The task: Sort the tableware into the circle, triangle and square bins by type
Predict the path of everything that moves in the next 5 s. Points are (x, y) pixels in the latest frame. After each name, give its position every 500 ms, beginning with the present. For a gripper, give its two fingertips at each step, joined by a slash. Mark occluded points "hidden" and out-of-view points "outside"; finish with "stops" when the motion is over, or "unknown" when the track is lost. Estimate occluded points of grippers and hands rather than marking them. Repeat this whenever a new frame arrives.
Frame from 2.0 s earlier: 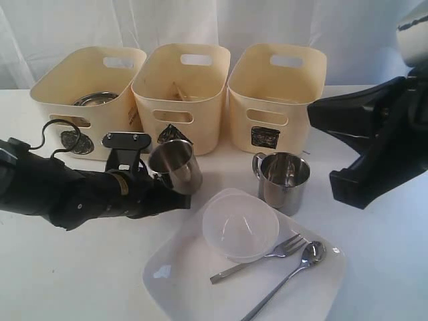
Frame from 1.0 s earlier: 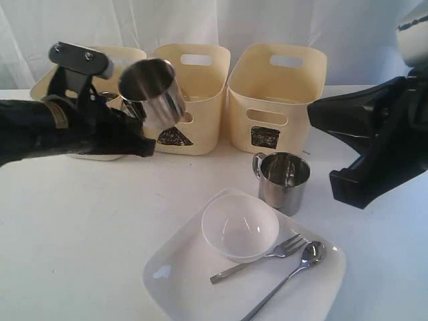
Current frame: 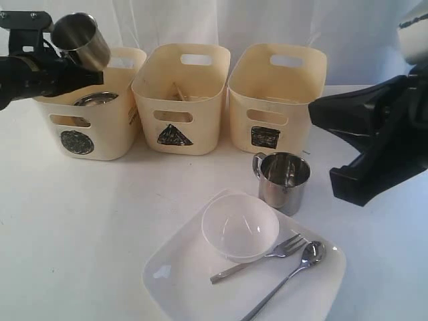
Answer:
small steel mug: (81, 42) (88, 92) (94, 103) hidden hidden hidden hidden hidden hidden hidden hidden
large steel mug: (282, 183) (282, 183) (282, 183) (282, 183) (282, 183) (282, 183) (282, 183) (278, 186) (276, 188) (279, 156) (249, 152)
left gripper: (83, 66)/(102, 78) (97, 73)/(105, 79) (93, 53)/(92, 61) (132, 103)/(129, 110) (153, 127)/(149, 135) (160, 135)/(157, 144) (160, 135)/(157, 144) (160, 135)/(157, 144) (160, 136)/(157, 146) (156, 148)/(150, 159) (155, 165)/(144, 186)
right gripper: (310, 112)/(332, 181) (311, 112)/(332, 181) (351, 111)/(351, 145) (340, 118)/(341, 135) (306, 123)/(319, 139) (280, 131)/(302, 148) (271, 148)/(292, 166) (266, 165)/(285, 180) (263, 174)/(280, 187) (265, 142)/(280, 155) (246, 136)/(264, 154)

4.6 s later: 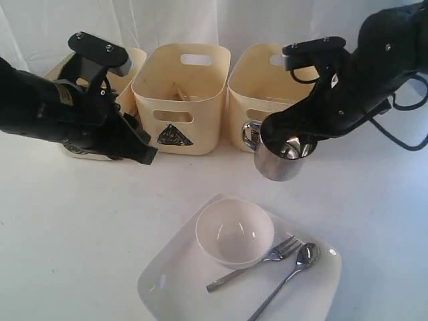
small steel mug: hidden hidden hidden (96, 104) hidden hidden hidden hidden hidden hidden (90, 110)
large steel mug: (280, 148) (241, 153) (235, 165) (232, 169) (235, 163) (235, 160) (233, 153) (220, 136) (133, 84) (111, 75) (109, 79)
left gripper: (155, 151)/(148, 162) (154, 169)/(143, 192) (188, 171)/(157, 201) (177, 156)/(193, 189) (193, 125)/(208, 161) (211, 140)/(217, 153) (212, 135)/(217, 145) (203, 122)/(206, 130) (125, 77)/(124, 92) (104, 71)/(104, 87) (102, 77)/(104, 92)
right gripper: (265, 134)/(281, 147) (241, 137)/(259, 155) (233, 148)/(253, 167) (231, 152)/(251, 171) (234, 145)/(254, 165) (233, 142)/(253, 162) (231, 132)/(253, 152) (235, 76)/(257, 87) (239, 55)/(257, 65) stops

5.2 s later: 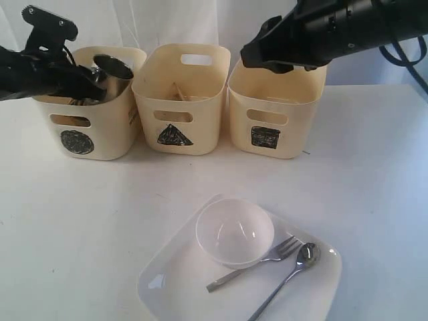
small white bowl: (235, 233) (235, 233) (235, 233) (235, 233) (235, 233) (235, 233) (235, 233) (238, 234) (238, 232) (209, 186) (159, 96)
left gripper: (102, 79)/(104, 94) (93, 50)/(97, 65) (90, 63)/(92, 83) (126, 113)/(117, 131) (192, 176)/(169, 187) (210, 200)/(185, 209) (215, 219)/(192, 228) (221, 235)/(201, 242) (219, 241)/(204, 244) (195, 188)/(186, 194) (148, 83)/(142, 101)
right gripper: (243, 55)/(261, 66) (245, 93)/(248, 113) (247, 124)/(252, 153) (249, 141)/(256, 173) (250, 144)/(259, 173) (254, 147)/(264, 174) (255, 147)/(265, 175) (255, 147)/(265, 175) (255, 148)/(265, 175) (255, 144)/(265, 170) (254, 136)/(265, 160)

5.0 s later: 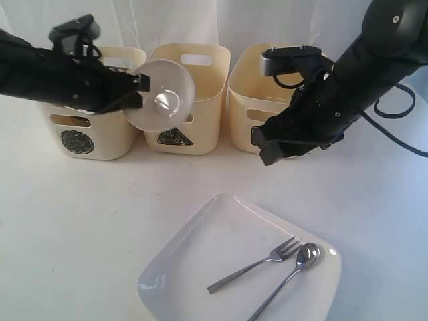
small white bowl: (159, 96) (93, 49) (79, 28) (87, 30) (92, 51) (96, 73) stops
left gripper: (148, 83)/(142, 101) (93, 44)/(83, 54) (87, 28)/(78, 34) (96, 21)/(86, 27) (97, 12)/(83, 20) (98, 4)/(80, 14) (97, 53)/(91, 63) (156, 127)/(152, 135) (214, 177)/(208, 186) (242, 224)/(235, 233) (263, 267)/(255, 276)
right gripper: (254, 136)/(265, 160) (253, 129)/(263, 149) (252, 125)/(262, 146) (252, 126)/(263, 147) (253, 128)/(264, 151) (253, 130)/(265, 154) (258, 133)/(271, 161) (272, 133)/(285, 166) (300, 156)/(312, 190) (311, 182)/(324, 213) (316, 197)/(330, 226)

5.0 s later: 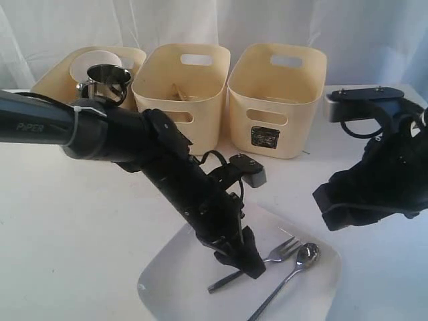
steel fork: (256, 264) (259, 271) (258, 266) (257, 263) (239, 196) (205, 118) (169, 41) (172, 73) (178, 109) (178, 117) hidden
left gripper: (263, 267)/(255, 276) (276, 275)/(261, 282) (263, 270)/(253, 288) (263, 266)/(257, 287) (244, 197)/(239, 226) (217, 131)/(212, 152) (189, 70)/(185, 79) (187, 68)/(190, 83) (183, 56)/(194, 77) (207, 90)/(211, 108) (254, 181)/(247, 195)
right gripper: (316, 197)/(330, 226) (316, 195)/(329, 223) (316, 195)/(329, 223) (316, 195)/(329, 223) (320, 192)/(333, 219) (333, 175)/(344, 199) (348, 156)/(355, 176) (347, 155)/(354, 175) (348, 155)/(355, 175) stops

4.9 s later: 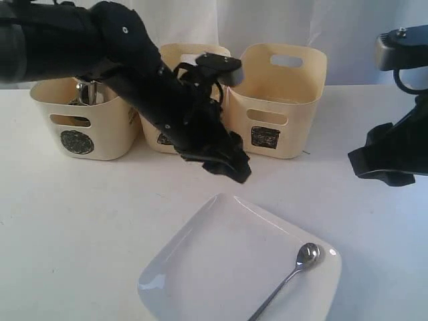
long steel spoon: (280, 288) (280, 288) (280, 288) (280, 288) (267, 279) (247, 244) (221, 167) (204, 91) (200, 49) (188, 73) (182, 115)
left gripper: (249, 168)/(242, 181) (275, 235)/(267, 251) (295, 271)/(288, 285) (294, 275)/(292, 304) (287, 277)/(288, 311) (275, 252)/(274, 286) (251, 177)/(250, 207) (226, 95)/(235, 121) (212, 57)/(224, 79) (199, 61)/(209, 82) (198, 58)/(208, 82)
right gripper: (350, 156)/(358, 175) (352, 159)/(360, 178) (352, 159)/(360, 178) (352, 159)/(360, 178) (352, 159)/(360, 178) (357, 154)/(364, 173) (374, 141)/(379, 159) (391, 126)/(395, 144) (397, 118)/(400, 136) stops

